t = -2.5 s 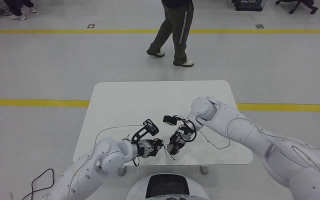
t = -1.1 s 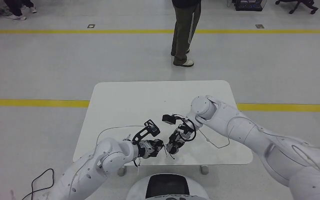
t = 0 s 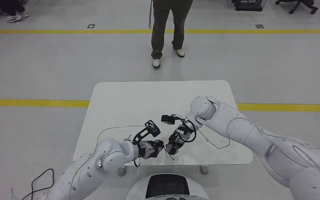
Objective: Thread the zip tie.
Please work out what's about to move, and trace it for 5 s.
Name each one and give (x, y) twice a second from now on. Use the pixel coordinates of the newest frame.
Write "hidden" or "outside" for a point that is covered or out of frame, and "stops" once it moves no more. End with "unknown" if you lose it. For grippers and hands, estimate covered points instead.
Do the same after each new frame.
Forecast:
black zip tie: (168, 152) (169, 152) (169, 152) (168, 152) (168, 152) (168, 152) (168, 152) (167, 152) (168, 151) (168, 148) (165, 143)
robot's right gripper: (169, 149) (169, 149) (169, 149) (169, 150) (169, 149) (169, 149) (168, 149) (172, 144) (172, 141) (176, 141) (175, 140)

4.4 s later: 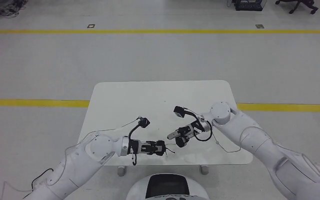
black zip tie: (168, 149) (166, 143) (162, 141) (160, 137) (158, 133) (159, 132) (160, 123) (159, 120) (158, 116) (157, 112) (157, 112)
robot's left gripper: (162, 148) (161, 144) (158, 141) (157, 137) (154, 134) (155, 134) (156, 126) (155, 123) (156, 120) stops
robot's right gripper: (174, 140) (176, 141) (175, 138) (174, 132) (179, 126) (177, 127) (176, 124) (172, 123) (174, 121) (172, 120) (168, 120)

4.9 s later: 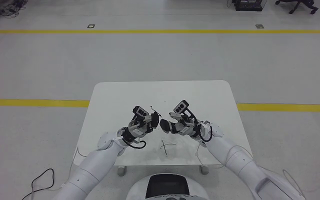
black zip tie: (157, 112) (158, 113) (157, 113) (157, 114) (157, 114) (158, 115) (159, 116) (161, 117) stops

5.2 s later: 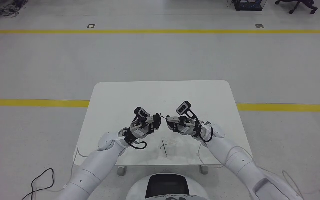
robot's left gripper: (157, 120) (157, 120) (157, 120) (157, 120) (157, 120) (157, 120) (157, 120) (157, 120) (157, 120) (157, 119) (150, 120)
robot's right gripper: (169, 121) (170, 120) (169, 120) (169, 121) (169, 120) (169, 120) (169, 120) (169, 120) (175, 115) (181, 112) (187, 110)

